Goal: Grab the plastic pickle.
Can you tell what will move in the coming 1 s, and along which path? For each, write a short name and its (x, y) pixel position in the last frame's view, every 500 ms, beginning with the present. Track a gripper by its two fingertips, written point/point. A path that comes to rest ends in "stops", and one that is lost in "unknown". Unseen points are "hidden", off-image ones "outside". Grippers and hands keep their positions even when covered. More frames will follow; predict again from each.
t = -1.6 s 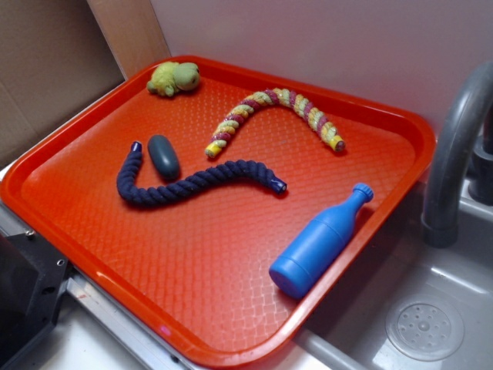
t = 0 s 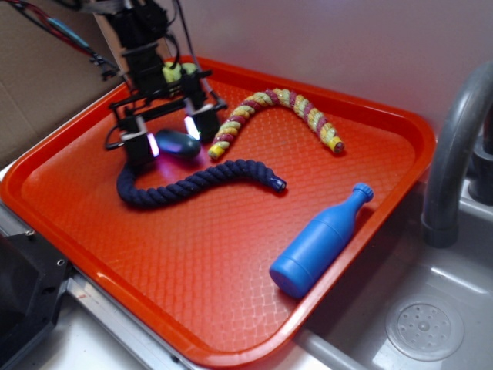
dark green plastic pickle: (177, 144) (161, 123) (89, 80)
robot's right gripper: (160, 152)/(206, 132) (146, 140)/(179, 129) (63, 60)/(97, 57)

